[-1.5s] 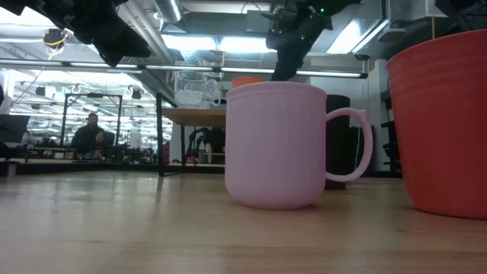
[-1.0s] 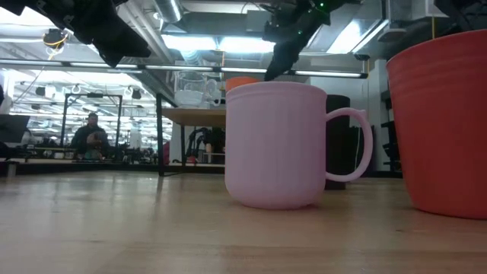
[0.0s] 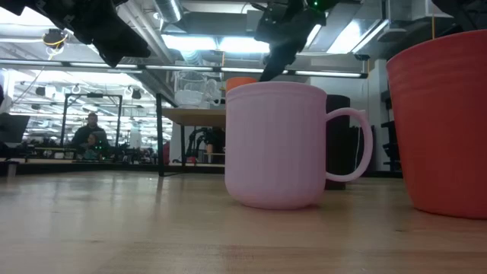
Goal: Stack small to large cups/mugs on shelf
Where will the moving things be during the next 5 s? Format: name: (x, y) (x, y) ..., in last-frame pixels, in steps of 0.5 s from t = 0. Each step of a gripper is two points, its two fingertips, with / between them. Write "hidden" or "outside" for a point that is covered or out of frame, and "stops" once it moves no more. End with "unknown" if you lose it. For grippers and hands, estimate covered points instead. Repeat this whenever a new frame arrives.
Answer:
robot's right gripper: (261, 73)/(258, 78) (262, 79)/(260, 82) (257, 73)/(254, 77) (252, 71)/(250, 74) (255, 56)/(253, 61) outside/(276, 7) outside/(274, 10) (286, 18)/(268, 37) (258, 61)/(246, 74) (254, 95)/(244, 100) (252, 138)/(244, 137)

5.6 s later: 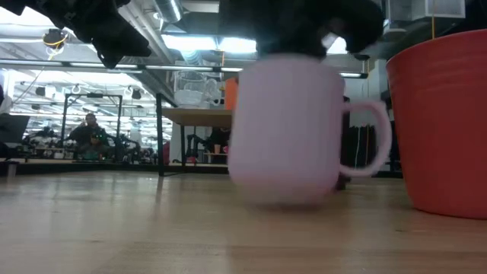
pink mug: (293, 129) hidden (246, 21) (254, 50) (261, 69) (266, 75) (271, 81) (273, 85) (272, 87) stops
robot's right gripper: (250, 131)/(249, 131) outside (235, 14)/(234, 14) (241, 47)/(241, 48) (244, 61)/(244, 61) (250, 68)/(250, 68) (261, 77)/(261, 77) (262, 77)/(261, 77) (262, 77)/(261, 77) (260, 75)/(258, 75) (258, 68)/(255, 68)

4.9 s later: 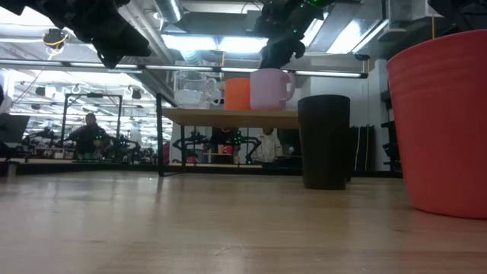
robot's right gripper: (258, 73)/(255, 73) (260, 33)/(257, 36) (272, 32)/(268, 39) outside/(294, 8) (267, 48)/(268, 53) (272, 67)/(275, 70) (281, 78)/(283, 79) (289, 84)/(291, 83) (301, 47)/(304, 47) (293, 54)/(295, 56) (294, 69)/(294, 71)

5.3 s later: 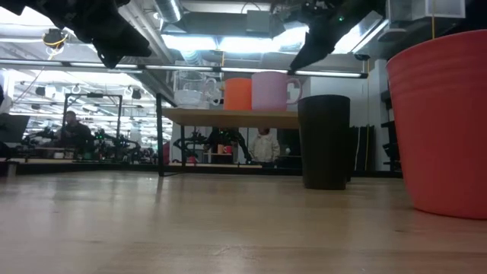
pink mug: (272, 91) (272, 91) (272, 91) (272, 91) (272, 91) (272, 91) (271, 89) (268, 70) (266, 39) (252, 47) (243, 77)
robot's right gripper: (289, 64)/(290, 66) (296, 56)/(298, 59) (301, 61)/(303, 68) (295, 75)/(298, 80) (291, 79)/(294, 82) (289, 83)/(292, 85) (290, 84)/(292, 85) (292, 71)/(293, 72) (288, 37)/(288, 39) (274, 39)/(274, 41) (263, 70)/(263, 71)

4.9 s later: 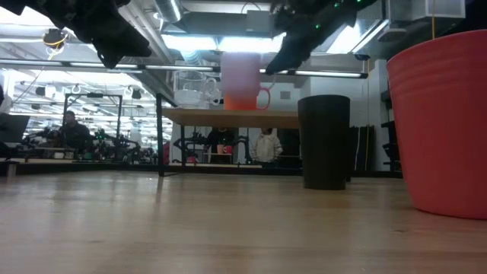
pink mug: (243, 75) (242, 84) (243, 88) stops
robot's right gripper: (265, 65)/(265, 66) (263, 76)/(263, 77) (262, 79)/(263, 80) (262, 78)/(262, 80) (261, 65)/(262, 69) (284, 23)/(284, 32) outside outside outside/(366, 17) (347, 23)/(335, 46) (341, 61)/(322, 75)

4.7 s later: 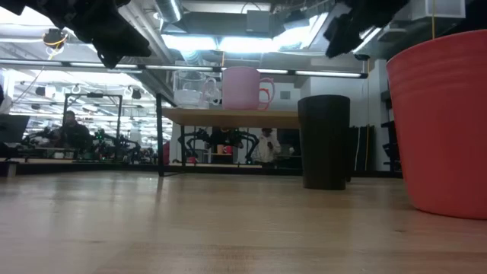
black tumbler: (324, 142) (324, 142) (324, 142) (324, 141) (323, 139) (309, 85) (305, 44) (307, 74) (300, 88) stops
robot's right gripper: (341, 33)/(324, 52) (333, 77)/(316, 86) (334, 100)/(318, 106) (332, 133)/(317, 134) (320, 127)/(316, 128) (319, 50)/(319, 50) (306, 30)/(306, 30) (305, 60)/(305, 60) (298, 77)/(298, 77) stops

